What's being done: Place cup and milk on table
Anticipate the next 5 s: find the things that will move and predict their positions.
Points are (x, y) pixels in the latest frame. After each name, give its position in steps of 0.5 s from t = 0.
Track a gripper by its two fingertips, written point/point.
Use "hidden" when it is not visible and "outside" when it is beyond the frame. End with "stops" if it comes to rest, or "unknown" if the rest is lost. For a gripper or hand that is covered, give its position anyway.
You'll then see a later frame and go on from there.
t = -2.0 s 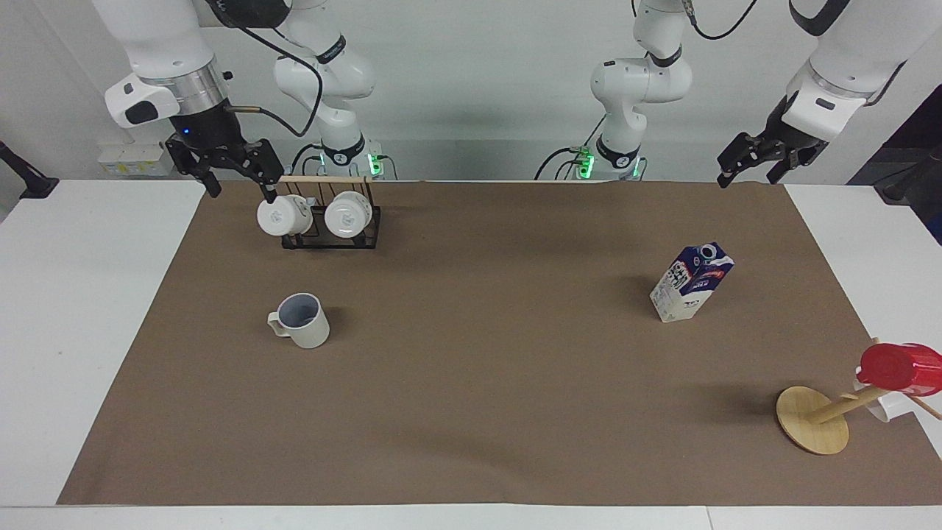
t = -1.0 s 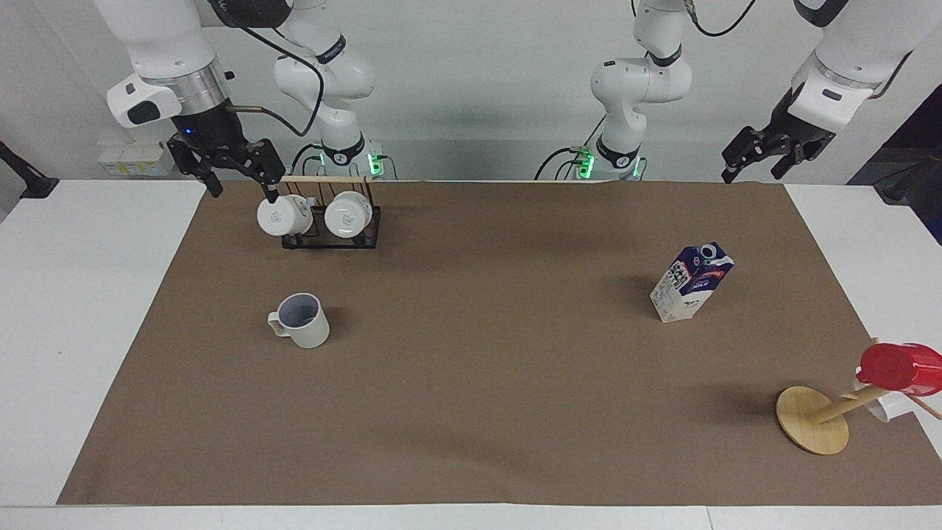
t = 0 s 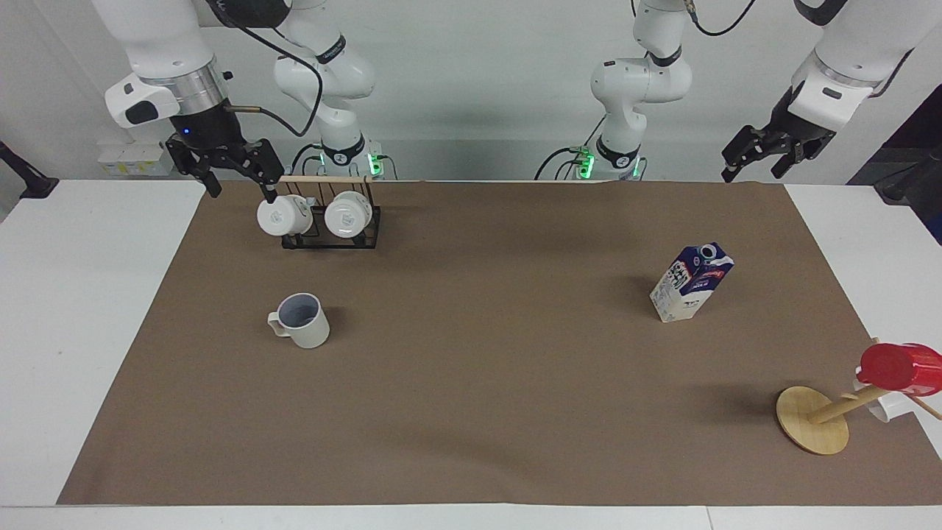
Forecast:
robot's right gripper: (218, 193)/(270, 199) (218, 193)/(270, 199) (218, 193)/(270, 199) (216, 194)/(267, 200) (216, 203)/(267, 208) (222, 234)/(274, 237) (244, 276)/(291, 279) (255, 298)/(298, 303) (259, 307)/(299, 313) (271, 309)/(296, 313) (283, 312)/(285, 312)

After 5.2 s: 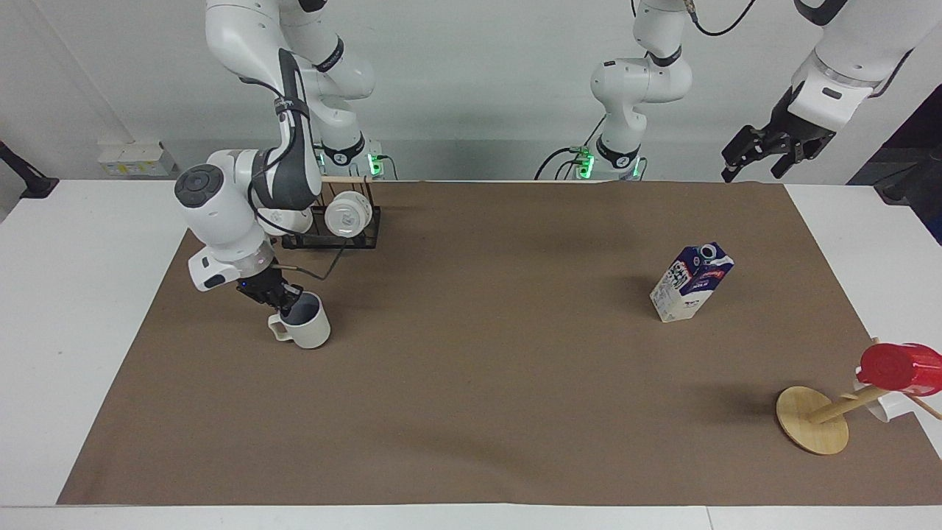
white mug: (302, 319) (319, 305) (365, 306) (407, 310) (444, 314) (456, 317) stops
blue and white milk carton: (690, 283) (690, 283) (690, 283) (690, 283) (690, 283) (690, 283) (690, 283) (689, 283) (666, 283) (579, 283) (548, 295)
robot's left gripper: (728, 178)/(774, 174) (727, 178)/(773, 174) (725, 178)/(771, 174) (727, 178)/(773, 173) (722, 179)/(768, 175) (698, 231)/(740, 227) (687, 274)/(725, 270) (694, 276)/(714, 274) (663, 272)/(681, 270) (563, 269)/(581, 268) (544, 284)/(563, 284)
robot's right gripper: (285, 307)/(287, 307) (300, 293)/(301, 294) (369, 297)/(371, 297) (424, 301)/(425, 301) (443, 305)/(445, 306) (438, 304)/(444, 307) (424, 295)/(458, 309) (358, 279)/(400, 292) (255, 245)/(302, 254) (224, 203)/(274, 209) (211, 183)/(263, 189)

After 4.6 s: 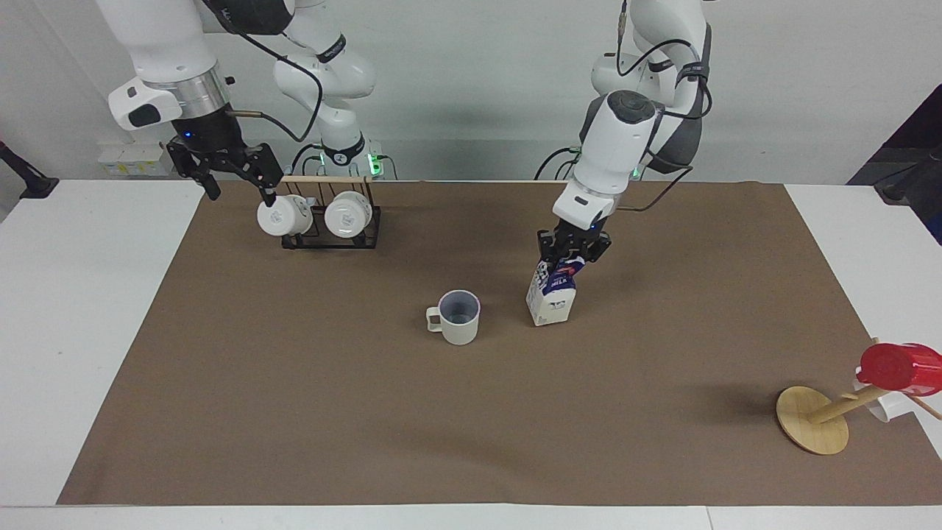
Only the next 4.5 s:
blue and white milk carton: (555, 286) (546, 297) (541, 295) (519, 291) stops
robot's left gripper: (552, 274)/(570, 274) (544, 284)/(562, 284) (528, 278)/(546, 278) (509, 280)/(528, 280) (511, 284)/(530, 283) (501, 279)/(543, 278) (561, 229)/(607, 228) (644, 223)/(691, 221) (676, 214)/(723, 211) (712, 195)/(764, 196)

